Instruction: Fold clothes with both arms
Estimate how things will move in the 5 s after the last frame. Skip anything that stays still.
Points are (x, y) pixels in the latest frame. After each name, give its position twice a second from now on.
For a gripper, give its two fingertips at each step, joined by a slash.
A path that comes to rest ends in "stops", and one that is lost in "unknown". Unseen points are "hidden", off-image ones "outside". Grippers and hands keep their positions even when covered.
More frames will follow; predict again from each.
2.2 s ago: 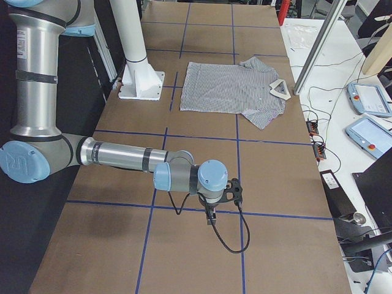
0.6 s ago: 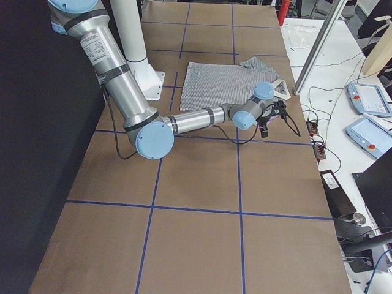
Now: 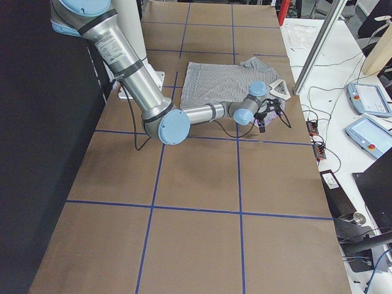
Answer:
robot's left gripper: outside/(243, 2) outside/(243, 2) outside/(243, 2) outside/(243, 2) outside/(243, 2) outside/(242, 2) outside/(243, 2) outside/(244, 2) (252, 3)/(249, 8) (253, 25)/(253, 30) (257, 37)/(259, 43)
robot's right gripper: (259, 119)/(262, 132) (259, 122)/(261, 133) (260, 125)/(261, 133) (261, 125)/(262, 129) (263, 118)/(263, 118) (260, 100)/(260, 100) (257, 93)/(257, 93) (258, 95)/(259, 96) (258, 86)/(261, 94) (249, 77)/(252, 88) (244, 83)/(245, 95)

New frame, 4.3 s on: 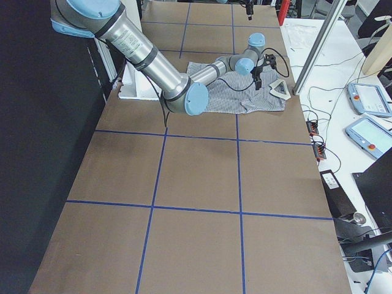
robot's left gripper: (252, 17)/(250, 22) (256, 33)/(257, 38) (256, 45)/(259, 51) (254, 53)/(257, 59) (253, 55)/(256, 61) (254, 56)/(256, 61) (255, 58)/(256, 61) (256, 59)/(256, 59) (258, 56)/(258, 57) (259, 68)/(259, 69) (260, 75)/(261, 75)
robot's right gripper: (253, 78)/(257, 89) (246, 79)/(246, 91) stops

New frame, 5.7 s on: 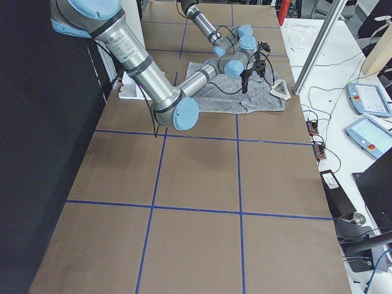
robot's left gripper: (259, 75)/(261, 78) (254, 71)/(258, 76) (243, 53)/(243, 59) (235, 43)/(234, 49) (234, 41)/(233, 47) (234, 41)/(233, 46) (234, 41)/(233, 46) (234, 41)/(233, 46) (234, 41)/(233, 46) (227, 42)/(228, 46) (199, 52)/(203, 57)
robot's right gripper: (244, 81)/(244, 93) (240, 83)/(240, 95) (218, 92)/(216, 104) (191, 98)/(187, 109) (184, 103)/(180, 114) (183, 105)/(179, 114) (182, 105)/(179, 113) (182, 107)/(181, 111) (183, 107)/(183, 107) (186, 102)/(186, 102) (186, 99)/(186, 100)

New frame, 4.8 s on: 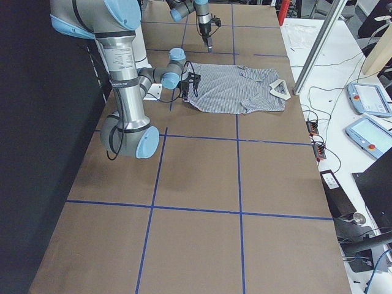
striped polo shirt: (233, 89) (233, 89) (233, 89) (234, 89) (234, 89) (234, 89) (233, 88) (232, 87) (229, 87) (223, 88) (221, 88)
robot's left gripper: (208, 48)/(211, 52) (187, 57)/(191, 64) (185, 60)/(190, 67) (187, 60)/(191, 66) (188, 61)/(192, 66) (188, 61)/(192, 66) (190, 64)/(190, 65) (190, 61)/(190, 62) (185, 55)/(185, 55) (174, 52)/(174, 52) (181, 50)/(181, 50)
robot's right gripper: (186, 100)/(186, 100) (186, 99)/(186, 99) (187, 98)/(186, 98) (186, 97)/(186, 98) (187, 97)/(186, 97) (187, 97)/(187, 97) (187, 97)/(187, 97) (186, 96)/(186, 97) (179, 98)/(179, 98) (167, 98)/(167, 98) (182, 92)/(182, 93)

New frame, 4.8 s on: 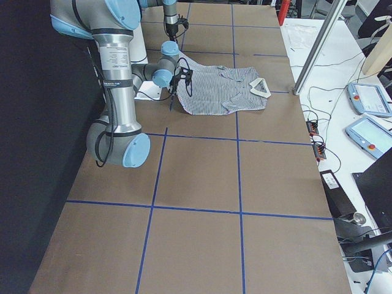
striped polo shirt: (219, 88) (226, 89) (231, 89) (235, 89) (238, 88) stops
robot's left gripper: (175, 52)/(175, 52) (199, 47)/(199, 47) (223, 50)/(223, 50) (241, 52)/(241, 52) (248, 56)/(248, 56) (249, 57)/(249, 58) (250, 58)/(250, 58) (248, 56)/(252, 59) (247, 54)/(253, 59) stops
robot's right gripper: (175, 94)/(175, 94) (203, 92)/(203, 93) (230, 94)/(230, 94) (249, 98)/(249, 98) (260, 101)/(260, 101) (262, 101)/(262, 102) (260, 100)/(260, 101) (259, 98)/(259, 104) (251, 93)/(250, 106) (231, 101)/(230, 113) (225, 104)/(224, 115)

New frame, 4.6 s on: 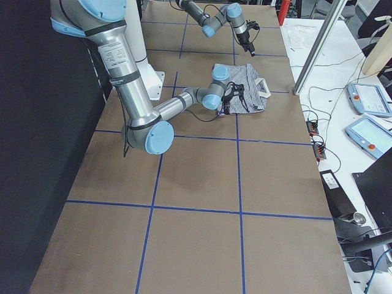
striped polo shirt: (240, 89) (240, 89) (240, 89) (240, 89) (240, 89) (240, 89) (231, 93) (212, 100) (198, 106) (190, 109) (190, 109)
robot's left gripper: (247, 52)/(253, 57) (246, 52)/(252, 57) (246, 52)/(252, 57) (246, 52)/(252, 57) (246, 52)/(252, 57) (246, 52)/(252, 57) (246, 52)/(252, 56) (245, 51)/(251, 56) (242, 51)/(247, 55) (240, 51)/(246, 55) (222, 58)/(227, 63)
robot's right gripper: (229, 101)/(229, 114) (225, 105)/(224, 115) (223, 107)/(223, 116) (221, 107)/(220, 116) (220, 110)/(220, 116) (220, 113)/(220, 113) (214, 110)/(214, 111) (183, 112)/(183, 112) (157, 121)/(157, 122) (151, 117)/(150, 120) (169, 98)/(165, 108)

